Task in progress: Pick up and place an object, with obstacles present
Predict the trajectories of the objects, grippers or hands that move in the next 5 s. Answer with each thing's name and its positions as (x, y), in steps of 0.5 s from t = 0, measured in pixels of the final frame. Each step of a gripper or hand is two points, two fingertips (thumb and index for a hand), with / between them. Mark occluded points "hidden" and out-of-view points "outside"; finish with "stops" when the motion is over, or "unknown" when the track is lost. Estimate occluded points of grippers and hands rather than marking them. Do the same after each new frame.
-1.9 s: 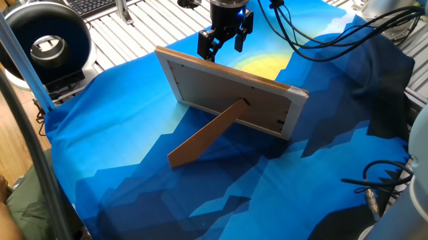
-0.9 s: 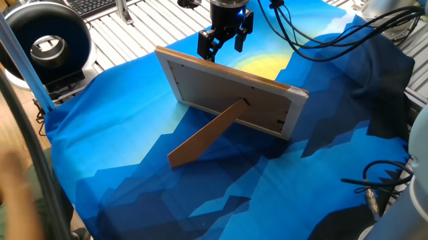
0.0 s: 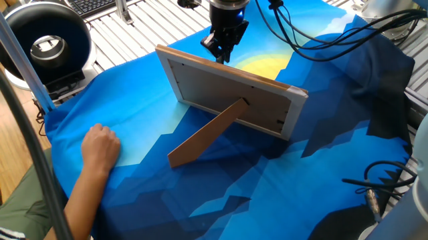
gripper: (219, 62)/(220, 62) (220, 63)/(221, 62) (222, 64)/(222, 64) (226, 65)/(226, 65) (223, 69)/(224, 69) (224, 64)/(225, 64) (232, 58)/(232, 57) (230, 59)/(231, 59) (228, 65)/(230, 63) (227, 70)/(232, 65) (218, 73)/(225, 65)

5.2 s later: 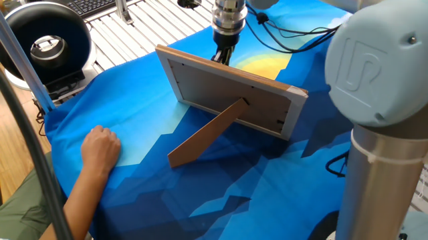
small wooden cube: hidden hidden hidden hidden (227, 59) (219, 53) (210, 48) (210, 38) (199, 36) (188, 36) (178, 34)
human hand: (88, 136)/(98, 126) (88, 136)/(98, 126) (88, 136)/(98, 126) (88, 136)/(98, 126) (88, 135)/(99, 126) (93, 127)/(104, 117) (101, 109)/(115, 97) (113, 75)/(131, 59) (125, 55)/(144, 36) (141, 44)/(166, 25) (135, 43)/(153, 27)
gripper: (216, 75)/(223, 66) (214, 79)/(219, 70) (215, 80)/(217, 75) (216, 75)/(216, 75) (224, 61)/(224, 61) (220, 54)/(220, 54) (206, 52)/(206, 52) (210, 39)/(210, 39) (196, 37)/(197, 36) (185, 37)/(186, 37) (176, 33)/(176, 33)

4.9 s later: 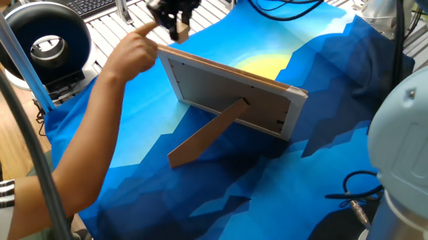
small wooden cube: (180, 33) (171, 35) (162, 43) (155, 53) (147, 67) (148, 80) (149, 88) (150, 91) (148, 104) (145, 121) hidden
human hand: (136, 41)/(156, 23) (128, 52)/(141, 43) (111, 84)/(122, 78) (120, 127)/(123, 124) (132, 146)/(114, 148) (143, 139)/(127, 141) (150, 132)/(133, 133) (151, 132)/(128, 130) (149, 132)/(128, 131) (139, 127)/(128, 127) (123, 120)/(128, 116)
gripper: (179, 33)/(179, 33) (167, 36)/(168, 36) (160, 40)/(161, 40) (154, 47)/(155, 47) (145, 64)/(146, 64) (143, 80)/(143, 80) (138, 93)/(153, 84) (135, 97)/(156, 82) (134, 99)/(157, 80) (135, 97)/(153, 82) (135, 84)/(141, 80)

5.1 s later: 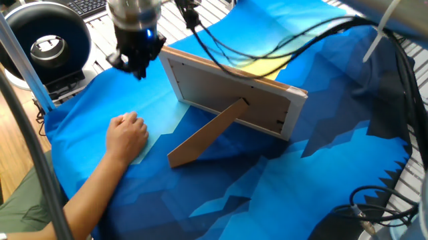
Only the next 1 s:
gripper: (134, 79)/(140, 76) (150, 47)/(150, 47) (192, 29)/(193, 29)

